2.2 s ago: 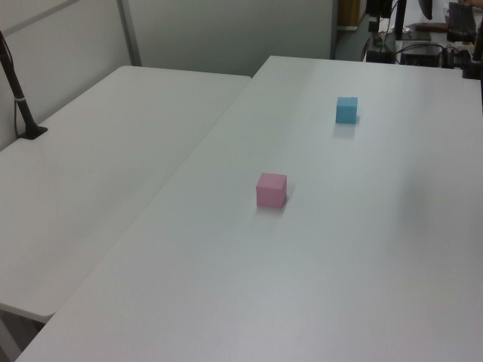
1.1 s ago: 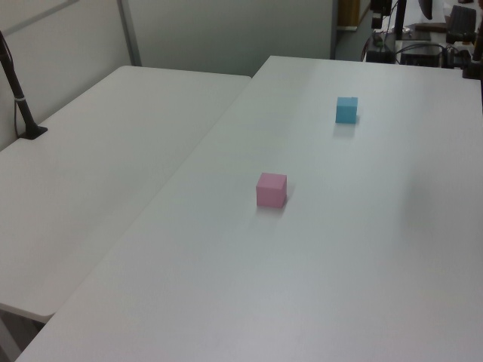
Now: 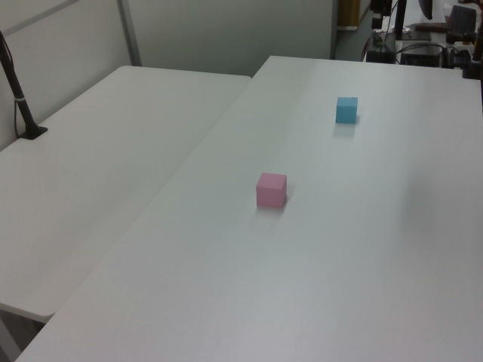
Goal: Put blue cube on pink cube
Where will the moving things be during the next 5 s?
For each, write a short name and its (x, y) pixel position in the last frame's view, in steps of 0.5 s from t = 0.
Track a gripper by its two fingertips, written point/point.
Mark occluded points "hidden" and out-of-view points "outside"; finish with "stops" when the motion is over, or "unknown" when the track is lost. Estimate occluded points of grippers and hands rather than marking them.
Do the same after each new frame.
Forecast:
blue cube: (346, 110) (346, 110) (346, 110) (346, 110) (346, 110) (346, 110) (346, 110) (346, 110) (346, 110) (345, 110) (337, 102)
gripper: (386, 16)/(377, 28) (386, 16)/(377, 29) (388, 16)/(379, 29) (391, 14)/(385, 26) (380, 28)/(381, 35) (361, 57)/(359, 66) (354, 74)/(350, 84) (344, 91)/(340, 103) (345, 98)/(342, 110) (347, 106)/(345, 116) (337, 100)/(334, 108)

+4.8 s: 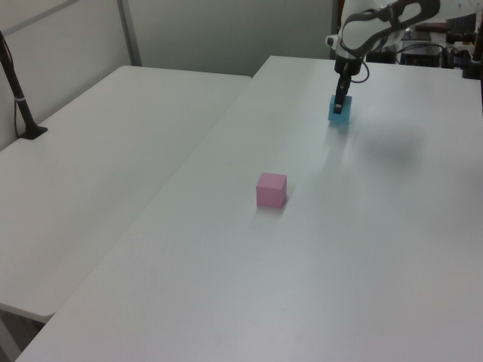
blue cube: (340, 109) (330, 90) (313, 89) (306, 95) (290, 128) (275, 154) (274, 167) stops
gripper: (341, 105)/(338, 113) (331, 87)/(326, 93) (316, 86)/(308, 93) (310, 90)/(303, 100) (292, 125)/(283, 135) (278, 149)/(270, 161) (276, 161)/(268, 173) (276, 164)/(268, 176) (277, 163)/(267, 178) (277, 150)/(262, 170) (314, 86)/(295, 104)

